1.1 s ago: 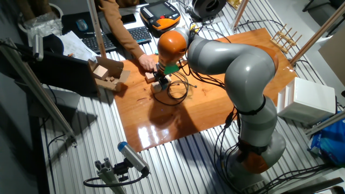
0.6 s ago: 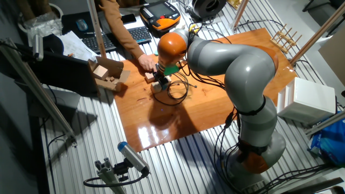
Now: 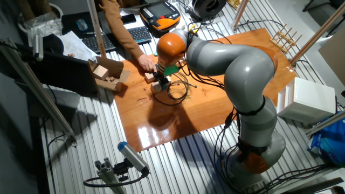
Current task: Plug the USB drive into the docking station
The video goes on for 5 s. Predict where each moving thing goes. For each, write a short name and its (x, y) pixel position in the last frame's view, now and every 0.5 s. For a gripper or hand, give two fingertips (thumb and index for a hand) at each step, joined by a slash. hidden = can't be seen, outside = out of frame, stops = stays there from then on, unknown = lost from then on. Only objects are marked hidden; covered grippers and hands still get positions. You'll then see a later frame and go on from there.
human hand: (154, 66)/(156, 71) (154, 66)/(156, 71) (154, 66)/(156, 71) (154, 66)/(156, 71) (154, 66)/(156, 71) (154, 66)/(156, 71) (154, 66)/(156, 71) (154, 65)/(154, 71) (152, 61)/(151, 66) (136, 40)/(138, 45) (116, 16)/(120, 22)
gripper: (161, 77)/(162, 76) (161, 77)/(162, 76) (161, 77)/(163, 77) (162, 77)/(163, 77) (162, 77)/(163, 77) (161, 78)/(163, 77) (161, 78)/(162, 77) (159, 77)/(164, 75) (155, 73)/(167, 70) (155, 69)/(166, 66) (164, 60)/(169, 58)

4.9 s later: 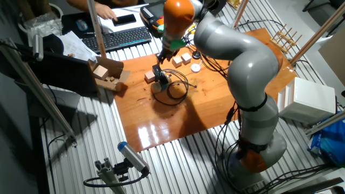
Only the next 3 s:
human hand: (113, 15)/(117, 20) (127, 22)/(132, 28) (134, 25)/(140, 32) (137, 27)/(142, 33) (134, 27)/(138, 33) (113, 23)/(113, 28) (91, 19)/(88, 23)
gripper: (162, 62)/(169, 60) (173, 55)/(174, 54) stops

